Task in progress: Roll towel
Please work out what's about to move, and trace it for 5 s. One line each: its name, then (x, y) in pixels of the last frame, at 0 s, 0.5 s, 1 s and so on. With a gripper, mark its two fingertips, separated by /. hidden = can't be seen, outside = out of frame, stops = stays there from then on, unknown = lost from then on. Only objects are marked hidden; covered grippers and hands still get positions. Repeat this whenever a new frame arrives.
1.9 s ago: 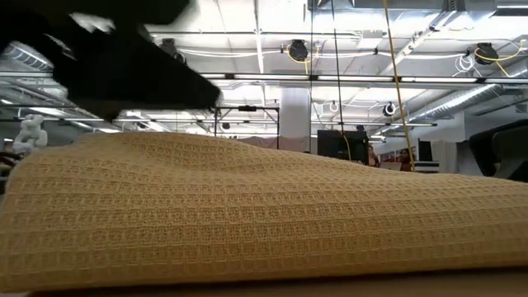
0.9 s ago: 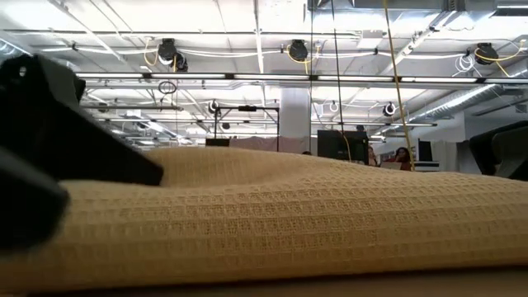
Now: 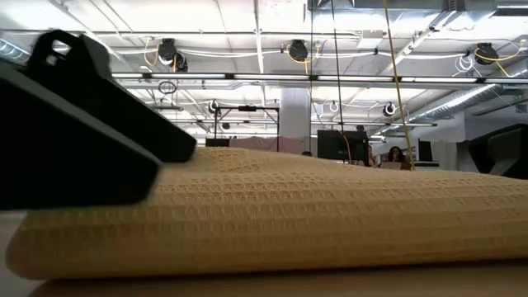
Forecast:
yellow waffle-weave towel: (276, 216) (286, 214) (293, 211) (293, 203) (284, 163) (278, 149) (274, 169) (270, 181) (266, 197) (264, 212) (264, 214)
robot's left gripper: (195, 143)/(149, 168) (181, 239)/outside (166, 258)/outside (136, 265)/(130, 271) (113, 188)/(106, 187) (111, 115)/(103, 107) (119, 140)/(101, 113) (139, 125)/(125, 104) (50, 240)/(45, 238) (45, 253)/(34, 247) (49, 249)/(38, 243)
robot's right gripper: outside/(471, 226) outside/(480, 224) outside/(466, 210) (524, 223)/(499, 225) (442, 154)/(440, 156) (441, 142)/(440, 145) (481, 156)/(480, 159) (443, 167)/(442, 169) (464, 184)/(463, 186) (455, 201)/(447, 212) (524, 87)/(450, 126)

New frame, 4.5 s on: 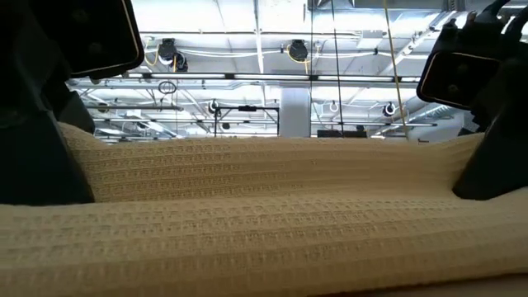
yellow waffle-weave towel: (264, 212) (264, 214) (264, 214) (260, 216) (257, 217) (253, 222) (244, 213) (239, 206) (239, 206) (239, 206) (232, 206)
robot's left gripper: (45, 253)/(34, 247) (49, 249)/(38, 243) (82, 257)/(20, 218) (65, 112)/outside (151, 45)/outside (114, 234)/(87, 238) (109, 222)/(91, 229) (113, 165)/(96, 166) outside (311, 41)/outside (326, 206)/(348, 211)
robot's right gripper: (455, 201)/(447, 212) (524, 87)/(450, 126) (437, 76)/(417, 91) (406, 206)/(406, 206) (406, 208)/(405, 208) (421, 185)/(421, 185) (465, 99)/(446, 104) outside/(465, 132) outside/(445, 128) outside/(417, 141) (494, 244)/(394, 156)

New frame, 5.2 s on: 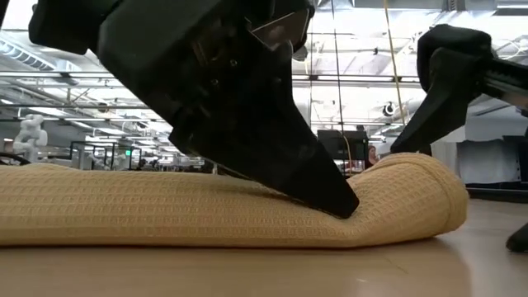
yellow waffle-weave towel: (227, 206) (227, 206) (224, 206) (219, 205) (202, 198) (196, 196) (196, 196) (210, 190) (223, 179) (239, 158) (262, 120)
robot's left gripper: (328, 204)/(351, 208) (329, 204)/(353, 206) (330, 203)/(353, 206) (332, 188)/(356, 182) (185, 91)/(157, 66) (43, 157)/outside (80, 165)/outside (69, 215)/(44, 235) (18, 82)/(13, 81) (37, 169)/(34, 169) outside
robot's right gripper: (475, 252)/(386, 170) (437, 249)/(362, 174) (407, 242)/(341, 180) (396, 233)/(369, 215) (375, 221)/(374, 220) (367, 220)/(366, 219) (369, 222)/(368, 221) (367, 219)/(366, 219) (398, 131)/(397, 132) (419, 160)/(418, 161) (505, 86)/(504, 88)

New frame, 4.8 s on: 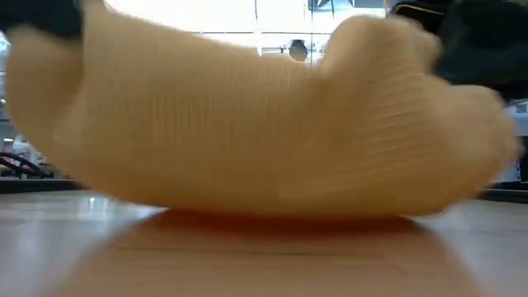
yellow waffle-weave towel: (260, 124) (264, 116) (276, 186) (280, 202) (285, 202) (294, 209) (302, 215) (305, 216) stops
robot's left gripper: (82, 49)/(80, 46) (82, 17)/(77, 9) (133, 159)/(131, 156) (127, 218)/(126, 216) (136, 216)/(135, 214) (162, 209)/(162, 207) (162, 194)/(158, 179) (219, 100)/(209, 75) (225, 230)/(224, 232) (219, 238)/(217, 242) (218, 241)/(216, 244)
robot's right gripper: (425, 93)/(424, 94) outside (471, 165)/(471, 166) (489, 180)/(483, 198) outside (383, 77)/(383, 79) (361, 209)/(361, 209) (362, 215)/(362, 215) (363, 214)/(363, 214) (507, 35)/(460, 49) outside

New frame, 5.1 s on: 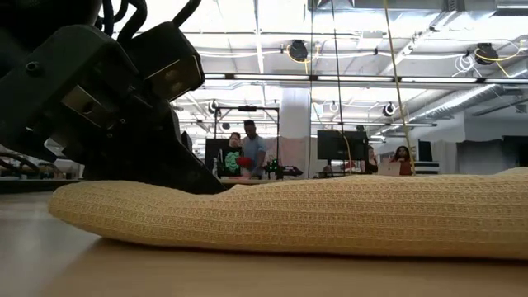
yellow waffle-weave towel: (309, 215) (309, 215) (309, 215) (309, 215) (303, 214) (305, 213) (309, 211) (318, 206) (296, 157) (276, 143) (274, 158)
robot's left gripper: (218, 241)/(216, 244) (218, 241)/(216, 244) (218, 242)/(217, 243) (218, 241)/(217, 242) (215, 194)/(211, 187) (145, 102)/(16, 89) (179, 203)/(112, 262) (154, 237)/(150, 240) (142, 162)/(139, 161) (115, 108)/(111, 104) (87, 81)/(82, 74)
robot's right gripper: outside outside/(494, 163) outside/(480, 180) outside/(474, 193) outside (512, 235)/(507, 232) (498, 234)/(492, 230) (491, 227)/(485, 223) (469, 125)/(464, 125) (514, 126)/(508, 127) (460, 136)/(457, 138)

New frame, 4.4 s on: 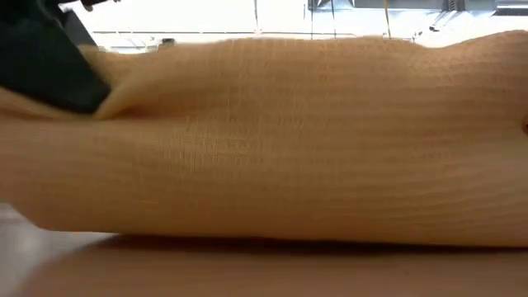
yellow waffle-weave towel: (276, 140) (275, 155) (273, 169) (265, 139) (255, 115) (257, 122) (260, 129) (261, 130) (262, 130) (259, 121) (256, 115)
robot's left gripper: (99, 116)/(94, 111) (112, 127)/(109, 123) (100, 176)/(98, 174) (132, 12)/(129, 4) (108, 38)/(105, 32) (86, 36)/(82, 31) (63, 30)/(59, 24) (72, 28)/(68, 22) (77, 28)/(73, 22) (41, 11)/(34, 3) outside
robot's right gripper: (517, 127)/(511, 129) (449, 144)/(446, 146) (459, 150)/(456, 153) (447, 125)/(443, 128) (425, 96)/(422, 99) (413, 91)/(406, 97) outside/(487, 136) outside/(493, 108) outside/(409, 119) (432, 96)/(416, 105) (384, 28)/(382, 32)

